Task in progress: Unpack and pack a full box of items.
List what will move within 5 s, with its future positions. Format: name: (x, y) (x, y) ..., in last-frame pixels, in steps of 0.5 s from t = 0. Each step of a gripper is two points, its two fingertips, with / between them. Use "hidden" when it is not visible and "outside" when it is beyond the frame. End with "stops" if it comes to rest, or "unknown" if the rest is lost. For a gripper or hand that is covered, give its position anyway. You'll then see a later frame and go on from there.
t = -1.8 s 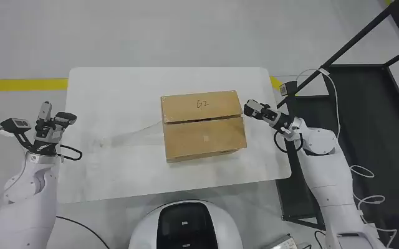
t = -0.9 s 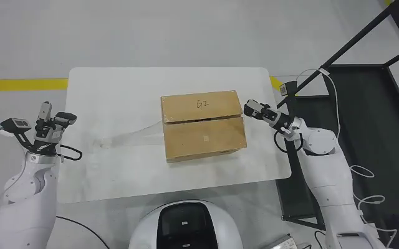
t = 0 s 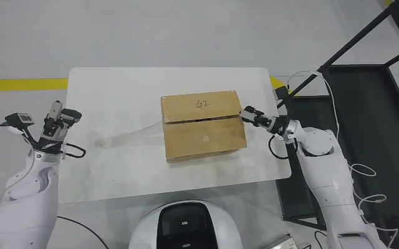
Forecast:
robot's left gripper: (75, 108)/(57, 103) (117, 122)/(110, 130) (120, 122)/(108, 130) (142, 119)/(139, 130) (147, 116)/(142, 126) stops
robot's right gripper: (241, 113)/(242, 111) (244, 125)/(244, 123) (244, 126)/(245, 123) (244, 134)/(244, 134) (246, 131)/(249, 132) (245, 129)/(247, 131) (239, 122)/(244, 126) (237, 122)/(236, 132) (239, 126)/(234, 136) stops

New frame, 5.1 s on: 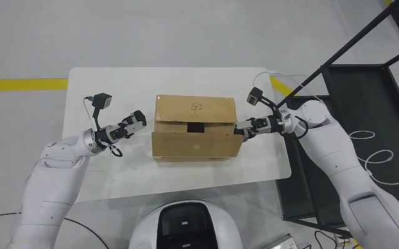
brown cardboard box: (196, 129) (196, 133) (195, 138) (195, 141) (195, 141) (195, 140) (195, 135) (196, 136) (196, 137) (196, 137) (196, 132)
robot's left gripper: (147, 116)/(142, 126) (147, 116)/(142, 126) (147, 116)/(142, 126) (147, 116)/(142, 126) (147, 116)/(142, 126) (147, 116)/(142, 126) (147, 116)/(142, 126) (151, 118)/(145, 128) (169, 131)/(169, 133) (167, 111)/(165, 107) (166, 80)/(162, 69)
robot's right gripper: (237, 125)/(233, 135) (235, 130)/(227, 141) (228, 159)/(225, 165) (221, 178)/(221, 174) (215, 187)/(217, 178) (207, 192)/(215, 183) (211, 173)/(219, 169) (244, 159)/(229, 159) (255, 149)/(231, 156) (255, 146)/(231, 155) (253, 144)/(231, 154)

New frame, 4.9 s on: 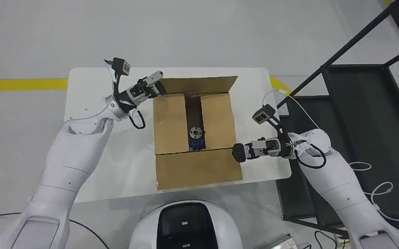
brown cardboard box: (196, 133) (196, 131) (196, 127) (196, 131) (196, 129) (196, 127) (196, 127) (196, 127) (194, 127) (190, 127) (187, 127)
blue and yellow spray can: (186, 145) (186, 145) (186, 145) (186, 145) (186, 145) (186, 145) (186, 145) (186, 145) (184, 146) (180, 146) (178, 147)
robot's left gripper: (166, 85)/(160, 74) (167, 80)/(163, 68) (157, 67)/(161, 47) (157, 77)/(176, 62) (157, 71)/(172, 53) (148, 84)/(144, 72) (125, 106)/(109, 103) (125, 106)/(109, 103) (125, 106)/(109, 103) (124, 104)/(102, 100) (125, 101)/(97, 98)
robot's right gripper: (254, 144)/(231, 153) (253, 145)/(231, 154) (253, 145)/(231, 154) (253, 145)/(231, 154) (253, 145)/(231, 154) (211, 144)/(207, 152) (194, 130)/(204, 137) (193, 131)/(203, 138) (176, 129)/(193, 137) (156, 138)/(168, 138) (121, 141)/(140, 140)

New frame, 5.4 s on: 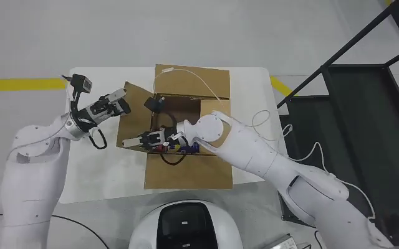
brown cardboard box: (185, 127) (185, 127) (191, 128) (193, 129) (193, 129) (193, 129) (193, 129) (193, 129) (196, 129) stops
blue and yellow spray can: (178, 147) (178, 147) (182, 149) (186, 149) (186, 149) (186, 149) (186, 149) (186, 149) (189, 149) stops
round metal flange: hidden (191, 136) (195, 137) (199, 138) (199, 138) (199, 138) (199, 138) (199, 138) (202, 138) stops
dark shiny cylinder: (167, 132) (167, 132) (170, 134) (174, 136) (174, 136) (174, 136) (174, 136) (174, 136) (176, 135) stops
robot's left gripper: (131, 103)/(124, 91) (129, 111)/(139, 97) (149, 124)/(164, 114) (151, 116)/(163, 106) (172, 101)/(188, 93) (200, 98)/(224, 94) (200, 107)/(223, 102) (203, 114)/(227, 109) (216, 109)/(234, 103) (233, 106)/(248, 102) (234, 106)/(247, 100)
robot's right gripper: (124, 144)/(143, 142) (176, 137)/(181, 131) (200, 139)/(202, 133) (201, 143)/(204, 137) (219, 146)/(221, 144) (230, 148)/(228, 147) (226, 149)/(225, 147) (221, 153)/(223, 151) (218, 158)/(220, 153) (211, 169)/(216, 158) (236, 142)/(244, 145)

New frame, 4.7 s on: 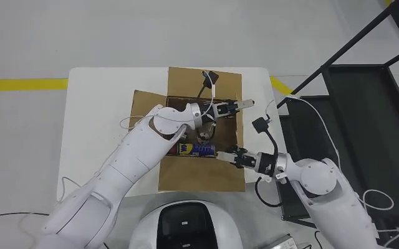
robot's left gripper: (238, 108)/(253, 103) (228, 103)/(239, 96) (205, 103)/(222, 94) (218, 111)/(236, 101) (240, 107)/(255, 99) (248, 114)/(265, 106) (229, 109)/(239, 104) (195, 121)/(198, 125) (186, 135)/(188, 143) (184, 140)/(184, 149) (163, 137)/(154, 148)
robot's right gripper: (217, 156)/(225, 151) (241, 140)/(247, 144) (252, 149)/(250, 148) (243, 157)/(242, 154) (224, 167)/(228, 159) (235, 145)/(243, 146) (253, 128)/(259, 138) (244, 123)/(252, 137) (230, 118)/(238, 130) (219, 119)/(228, 126) (198, 128)/(220, 126)

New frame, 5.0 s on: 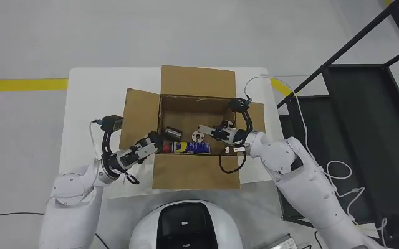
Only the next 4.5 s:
robot's left gripper: (163, 137)/(154, 148) (163, 137)/(155, 148) (163, 137)/(155, 148) (163, 137)/(155, 148) (146, 120)/(132, 123) (80, 106)/(46, 108) (78, 104)/(47, 101) stops
robot's right gripper: (198, 128)/(220, 126) (198, 128)/(220, 126) (198, 128)/(220, 126) (198, 128)/(220, 126) (198, 128)/(220, 126) (198, 128)/(220, 126) (195, 126)/(218, 122) (181, 133)/(205, 109) (180, 133)/(202, 107) (175, 141)/(185, 111)

